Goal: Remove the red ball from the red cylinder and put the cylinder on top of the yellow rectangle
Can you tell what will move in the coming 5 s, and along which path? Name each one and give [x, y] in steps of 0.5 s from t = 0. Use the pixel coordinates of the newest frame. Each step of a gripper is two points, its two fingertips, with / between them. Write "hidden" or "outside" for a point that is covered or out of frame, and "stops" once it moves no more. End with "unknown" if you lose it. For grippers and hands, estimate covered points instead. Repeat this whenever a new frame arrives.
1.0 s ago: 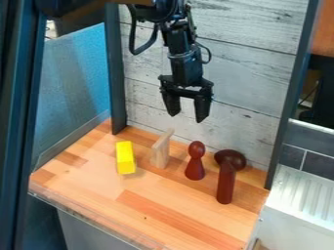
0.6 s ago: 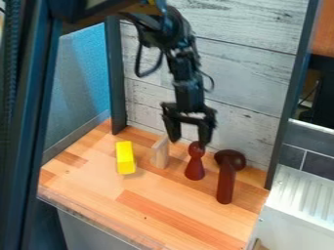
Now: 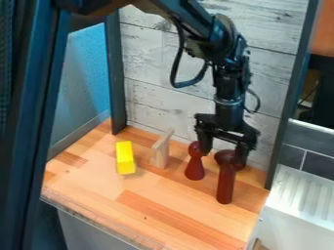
dark red wooden cylinder: [226, 182] [226, 182] [226, 182] [226, 182] [226, 182] [226, 182] [223, 170] [203, 141] [168, 114] [140, 112] [123, 116]
black robot gripper: [205, 155]/[238, 166] [204, 152]/[240, 162] [205, 163]/[242, 168] [211, 166]/[248, 167] [211, 171]/[248, 172] [213, 175]/[243, 176] [214, 165]/[234, 164] [191, 135]/[211, 132] [153, 108]/[174, 103] [125, 106]/[145, 102] [111, 110]/[129, 109]

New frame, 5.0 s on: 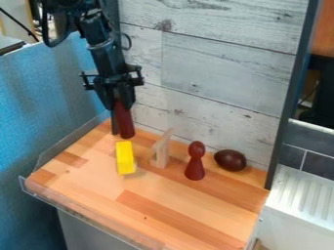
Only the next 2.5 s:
dark red wooden cylinder: [123, 116] [122, 121] [125, 124] [127, 131] [126, 132] [122, 132]
black robot gripper: [111, 110]/[129, 109] [109, 115]/[128, 114] [113, 117]/[130, 118] [115, 124]/[132, 125] [114, 125]/[131, 126] [110, 125]/[128, 126]

